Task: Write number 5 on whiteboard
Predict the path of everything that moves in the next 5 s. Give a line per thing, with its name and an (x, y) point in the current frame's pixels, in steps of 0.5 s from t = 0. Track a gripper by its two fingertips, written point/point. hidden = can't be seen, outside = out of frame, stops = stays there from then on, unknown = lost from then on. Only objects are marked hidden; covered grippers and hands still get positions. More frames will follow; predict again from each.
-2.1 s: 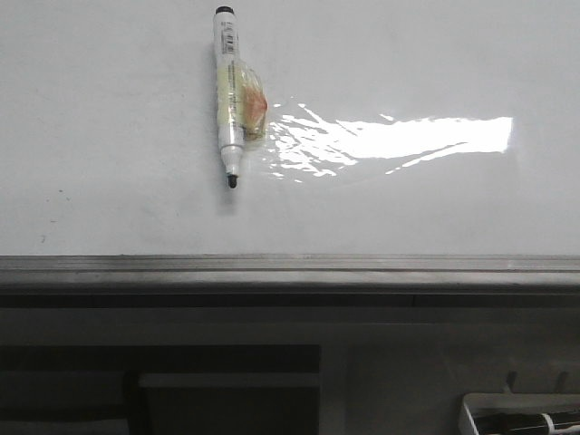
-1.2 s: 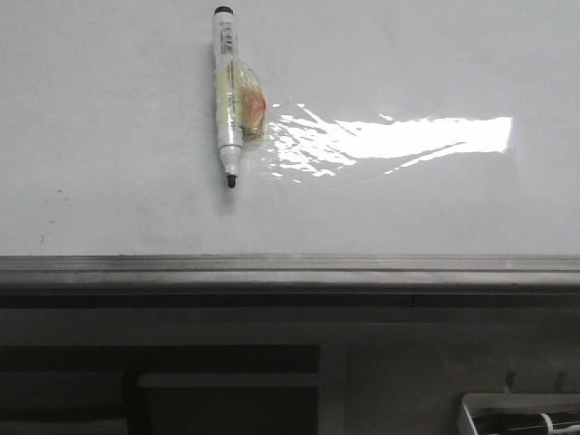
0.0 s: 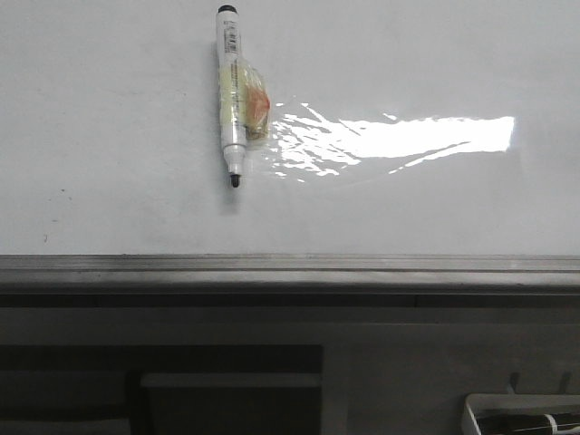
white marker with taped red magnet: (233, 97) (233, 97) (233, 97) (233, 97) (235, 102) (228, 118) (191, 100) (175, 85) (173, 86) (174, 94) (189, 78)
left gripper: outside (108, 81)/(60, 116) (221, 133)/(166, 145) (238, 140)/(182, 154) (248, 135)/(206, 147) (233, 177)/(201, 168) (147, 204)/(136, 143) (130, 191)/(121, 123) (127, 192)/(119, 126) (123, 190)/(116, 127) (118, 188)/(113, 127)
right gripper: outside outside outside outside outside outside outside outside (102, 48)/(218, 60) (108, 74)/(201, 80) (136, 71)/(195, 77)

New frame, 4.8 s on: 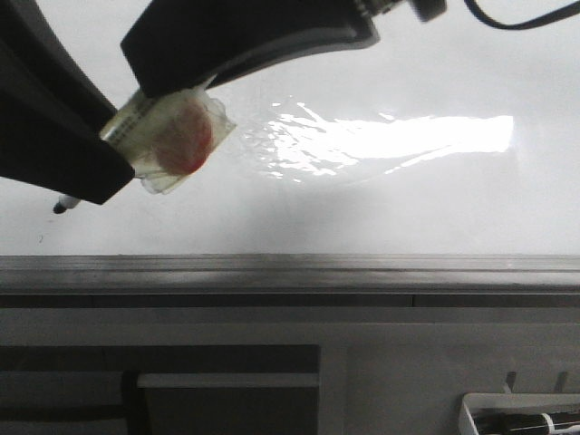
white marker with taped red magnet: (175, 105) (210, 37) (330, 8) (304, 4) (295, 17) (298, 28) (297, 59) (343, 52) (295, 63) (302, 27) (285, 22)
right gripper: (136, 71)/(195, 77) outside outside outside outside (289, 2)/(319, 2) (287, 28)/(318, 30) (332, 18)/(362, 21) (280, 29)/(313, 30) outside outside

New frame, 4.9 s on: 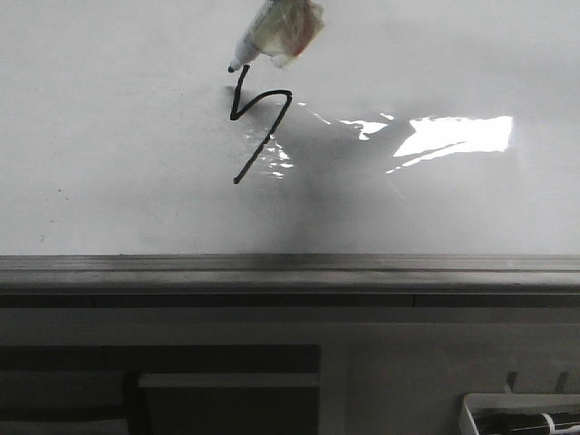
white marker with taped red magnet: (282, 20) (298, 30) (297, 30) (345, 15) (382, 3) hidden hidden (122, 5) (132, 25) (151, 34) (166, 52)
left gripper: outside outside outside outside outside outside outside (116, 118)/(147, 74) (106, 132)/(124, 98) (125, 129)/(125, 100) (163, 134)/(145, 109)

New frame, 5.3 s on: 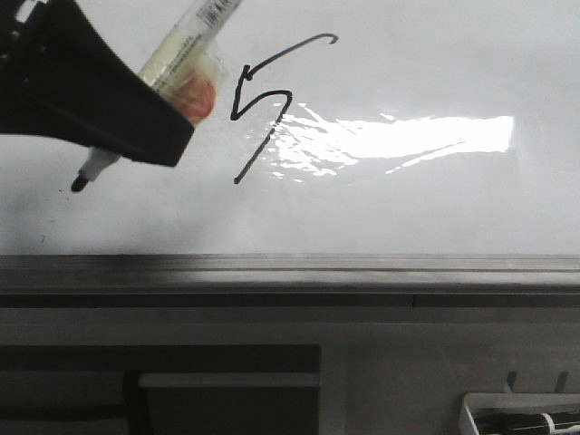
white marker with taped red magnet: (172, 73) (136, 36) (121, 21) (135, 40) (147, 58) (155, 76) (152, 96) stops
left gripper: (183, 147)/(154, 127) (162, 87)/(134, 87) (153, 60)/(126, 72) (163, 83)/(136, 93) (172, 96)/(143, 105) (182, 95)/(145, 105) (197, 85)/(139, 104) outside outside outside outside

